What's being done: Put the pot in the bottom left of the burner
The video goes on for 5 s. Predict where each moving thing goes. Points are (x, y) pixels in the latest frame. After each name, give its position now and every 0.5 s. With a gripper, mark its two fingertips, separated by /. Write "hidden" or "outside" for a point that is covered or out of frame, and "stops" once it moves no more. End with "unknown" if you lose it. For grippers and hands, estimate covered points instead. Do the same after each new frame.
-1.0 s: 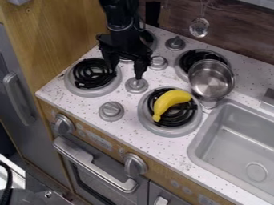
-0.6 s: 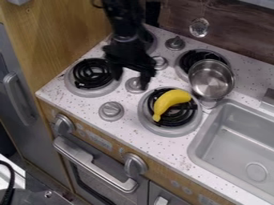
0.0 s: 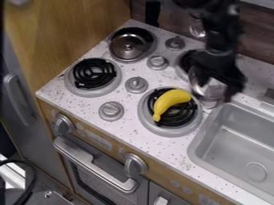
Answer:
small silver pot: (211, 81) (211, 81) (211, 81) (210, 80) (205, 77) (176, 43) (143, 42) (110, 48) (83, 60) (78, 68) (86, 63)
black robot gripper: (201, 86)/(228, 100) (217, 86)/(241, 101) (224, 83)/(247, 95) (223, 90)/(233, 97) (221, 89)/(226, 93) (194, 54)/(198, 58) (161, 51)/(165, 55) (127, 57)/(131, 60) (99, 69)/(103, 72) (95, 76)/(100, 79) (105, 71)/(109, 74)

